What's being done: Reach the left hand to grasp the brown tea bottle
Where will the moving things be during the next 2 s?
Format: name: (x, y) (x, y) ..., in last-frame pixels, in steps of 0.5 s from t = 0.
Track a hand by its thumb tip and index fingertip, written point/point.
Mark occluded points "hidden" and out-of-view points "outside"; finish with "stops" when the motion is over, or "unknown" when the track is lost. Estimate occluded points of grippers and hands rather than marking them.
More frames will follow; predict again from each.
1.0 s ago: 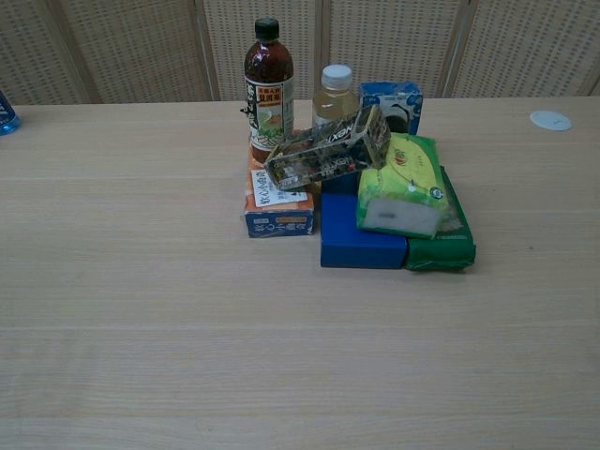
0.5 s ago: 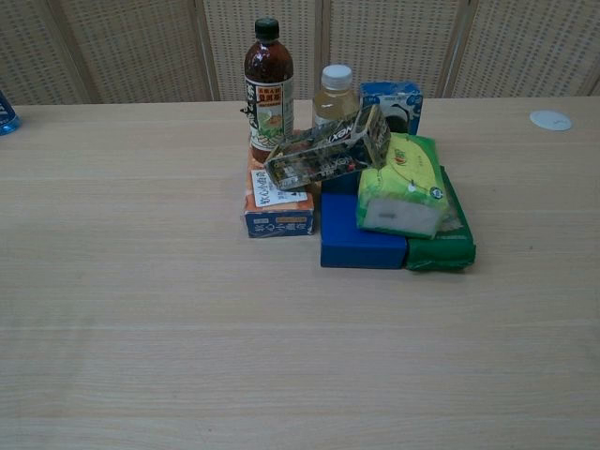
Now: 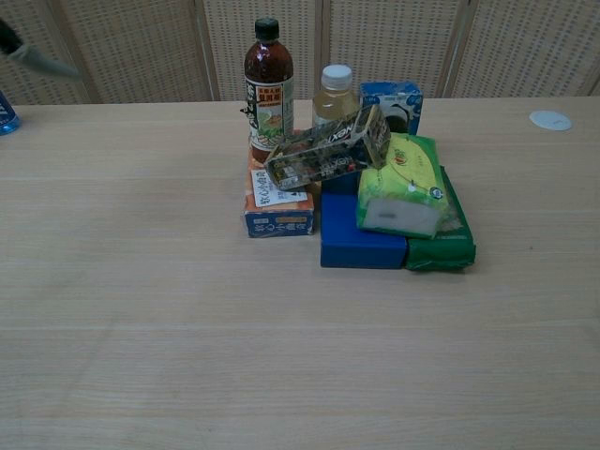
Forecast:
brown tea bottle: (270, 93) (270, 93) (271, 93) (271, 89) (270, 78)
five-fingered robot hand: (80, 75)/(42, 0) (238, 67)/(225, 0) (282, 88)/(274, 4) (293, 91)/(283, 12) (292, 78)/(281, 17)

